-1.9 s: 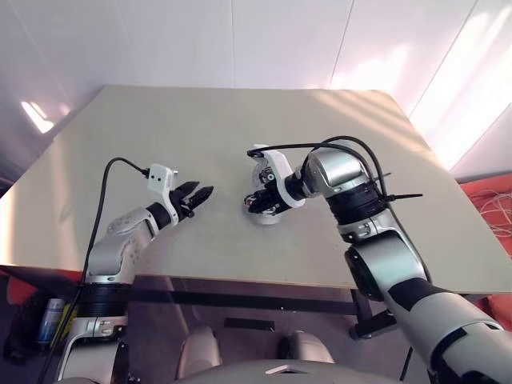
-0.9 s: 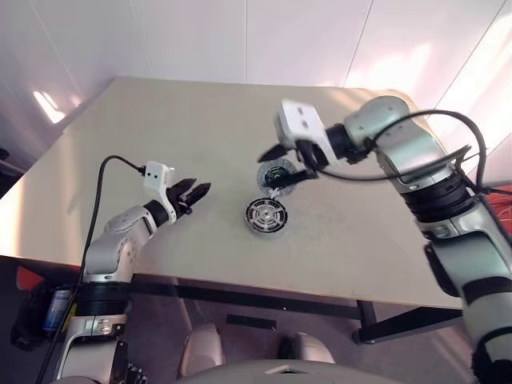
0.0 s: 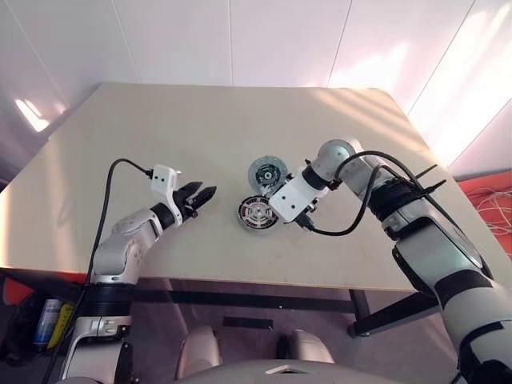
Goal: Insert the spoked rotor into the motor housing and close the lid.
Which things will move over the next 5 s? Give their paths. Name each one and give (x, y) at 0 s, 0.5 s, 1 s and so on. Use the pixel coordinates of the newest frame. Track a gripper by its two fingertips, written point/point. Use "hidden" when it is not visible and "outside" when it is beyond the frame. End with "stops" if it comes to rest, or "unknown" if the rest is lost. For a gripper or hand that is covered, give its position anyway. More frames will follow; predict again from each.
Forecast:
round silver motor housing: (258, 215) (257, 215) (258, 208) (267, 204) (265, 208) (253, 214) (249, 213) stops
spoked rotor: (258, 212) (257, 212) (258, 205) (268, 200) (266, 204) (252, 210) stops
round gray motor lid: (268, 174) (267, 174) (280, 177) (301, 188) (301, 198) (290, 205) (290, 207) (290, 208) (290, 207) (289, 207) (275, 205)
left gripper: (202, 182)/(217, 187) (204, 183)/(219, 188) (203, 183)/(218, 188) (203, 183)/(217, 188) (202, 184)/(216, 188) (200, 184)/(214, 189) (199, 183)/(213, 188) (202, 183)/(216, 188) (214, 180)/(227, 186) (221, 180)/(234, 186) (214, 180)/(228, 186)
right gripper: (282, 222)/(269, 199) (281, 222)/(268, 199) (280, 218)/(268, 197) (284, 216)/(273, 198) (272, 220)/(268, 203) (249, 225)/(254, 209) (245, 223)/(248, 205) (243, 189)/(246, 169) (307, 166)/(312, 156) (321, 193)/(326, 188) (283, 205)/(288, 200)

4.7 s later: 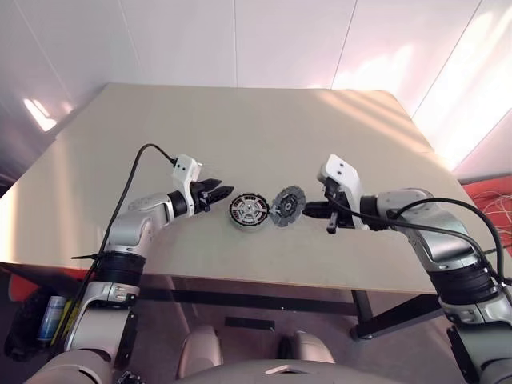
round gray motor lid: (288, 206) (267, 204) (251, 204) (249, 208) stops
left gripper: (222, 181)/(234, 187) (210, 179)/(223, 185) (201, 177)/(214, 184) (196, 176)/(210, 182) (196, 175)/(209, 181) (205, 174)/(218, 179) (206, 176)/(219, 182) (205, 179)/(218, 185) (202, 178)/(214, 185) stops
right gripper: (302, 211)/(306, 205) (271, 202)/(276, 197) (245, 195)/(250, 191) (241, 195)/(246, 193) (243, 195)/(249, 190) (261, 194)/(272, 178) (250, 208)/(263, 184) (241, 219)/(255, 191) (242, 219)/(257, 192) (242, 215)/(256, 190) (242, 222)/(254, 195)

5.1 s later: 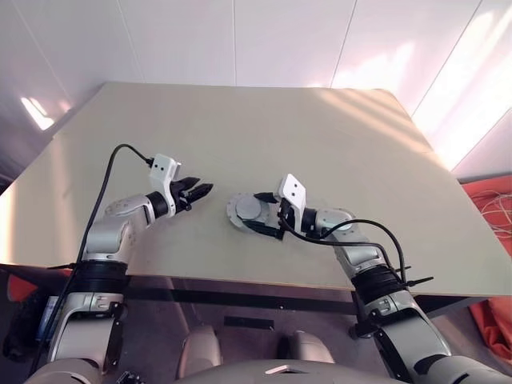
left gripper: (200, 178)/(213, 185) (199, 178)/(212, 184) (199, 178)/(212, 183) (198, 178)/(211, 184) (194, 180)/(208, 186) (193, 180)/(206, 186) (193, 180)/(206, 186) (193, 180)/(206, 186) (201, 182)/(211, 188) (240, 190)/(235, 199) (254, 203)/(243, 212)
right gripper: (242, 222)/(253, 195) (240, 218)/(252, 192) (239, 215)/(251, 188) (236, 224)/(247, 195) (235, 224)/(245, 196) (235, 219)/(245, 195) (235, 211)/(246, 190) (237, 215)/(247, 192) (241, 218)/(250, 194) stops

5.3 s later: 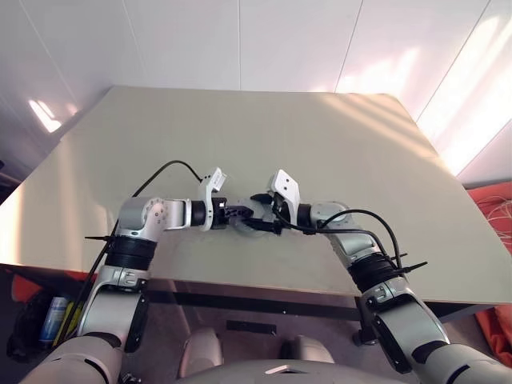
round silver motor housing: (252, 218) (251, 218) (251, 218) (249, 218) (242, 216) (235, 213) (233, 211) (233, 213) (233, 214) (231, 213) (227, 212)
round gray motor lid: (252, 215) (251, 215) (251, 215) (249, 215) (242, 213) (235, 210) (233, 208) (233, 210) (233, 210) (231, 210) (227, 209)
left gripper: (254, 212)/(243, 218) (254, 213)/(243, 219) (255, 212)/(244, 219) (255, 210)/(244, 218) (249, 210)/(239, 217) (242, 207)/(233, 215) (238, 204)/(229, 212) (235, 201)/(226, 211) (230, 204)/(222, 212) (227, 205)/(219, 214) (223, 204)/(215, 213)
right gripper: (241, 221)/(250, 198) (242, 224)/(253, 197) (280, 211)/(294, 196) (271, 215)/(286, 216) (246, 214)/(262, 227) (237, 205)/(253, 221) (234, 198)/(251, 215) (236, 190)/(253, 206) (235, 198)/(252, 212) (231, 199)/(250, 214) (227, 198)/(246, 214)

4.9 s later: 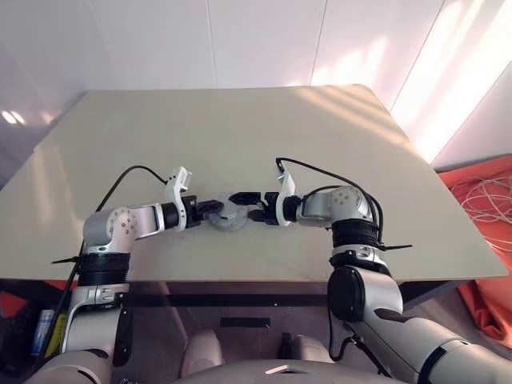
round silver motor housing: (228, 213) (224, 211) (221, 210) (219, 211) (217, 212) (216, 210) (217, 207) (219, 204) (221, 200) (226, 182) (229, 166)
round gray motor lid: (228, 210) (224, 208) (220, 206) (218, 207) (216, 209) (215, 207) (216, 203) (219, 200) (221, 196) (226, 178) (228, 162)
left gripper: (224, 205)/(216, 214) (221, 202)/(213, 212) (218, 200)/(210, 210) (218, 200)/(210, 211) (218, 201)/(210, 211) (217, 198)/(210, 208) (214, 194)/(207, 205) (212, 192)/(205, 204) (193, 165)/(189, 173) (180, 149)/(178, 156) (178, 157)/(177, 163)
right gripper: (228, 198)/(246, 214) (223, 194)/(242, 211) (218, 190)/(238, 207) (215, 195)/(236, 210) (214, 199)/(234, 214) (217, 200)/(232, 212) (219, 195)/(232, 207) (220, 191)/(233, 204) (223, 185)/(236, 200) (232, 168)/(242, 185) (235, 153)/(243, 171)

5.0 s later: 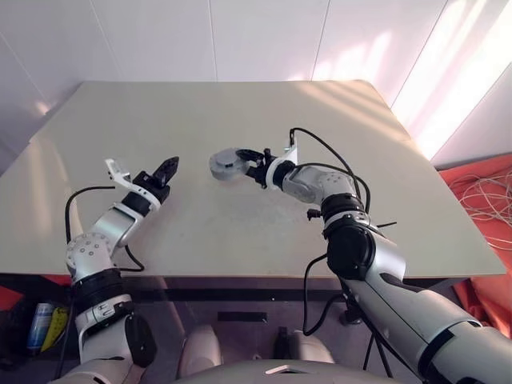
round silver motor housing: (229, 166) (226, 158) (216, 157) (214, 157) (214, 155) (216, 154) (212, 155) stops
round gray motor lid: (228, 162) (225, 154) (215, 152) (214, 151) (214, 149) (215, 147) (212, 148) stops
left gripper: (178, 157)/(177, 163) (183, 151)/(184, 173) (205, 148)/(211, 174) (203, 149)/(207, 170) (199, 147)/(203, 166) (201, 146)/(204, 166) (216, 147)/(217, 169) (217, 141)/(219, 172) (205, 135)/(210, 173) (202, 145)/(203, 168) (205, 147)/(205, 170)
right gripper: (235, 153)/(243, 171) (233, 144)/(242, 164) (222, 142)/(232, 162) (220, 142)/(232, 162) (221, 139)/(233, 159) (222, 137)/(234, 157) (219, 137)/(231, 157) (217, 138)/(230, 158) (217, 138)/(230, 158) (218, 138)/(230, 158) (218, 124)/(231, 153)

